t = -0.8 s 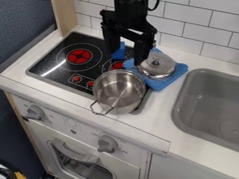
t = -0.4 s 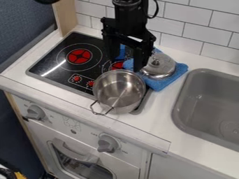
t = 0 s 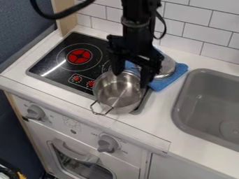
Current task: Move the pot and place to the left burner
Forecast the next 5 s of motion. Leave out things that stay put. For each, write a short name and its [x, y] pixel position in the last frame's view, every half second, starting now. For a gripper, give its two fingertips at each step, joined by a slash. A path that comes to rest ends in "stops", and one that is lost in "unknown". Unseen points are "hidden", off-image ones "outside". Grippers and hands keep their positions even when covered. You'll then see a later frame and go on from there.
steel pot: [119, 92] [119, 92] [119, 92] [117, 89] [112, 84] [99, 64] [84, 50] [69, 41] [63, 38] [65, 39] [66, 40]
black robot gripper: [117, 75]/[143, 88] [121, 92]/[144, 105] [127, 104]/[142, 113] [131, 105]/[136, 109] [128, 98]/[131, 101] [117, 72]/[120, 75] [101, 57]/[105, 59] [85, 46]/[89, 48] [79, 42]/[83, 43] [80, 41]/[92, 45] [81, 41]/[97, 47]

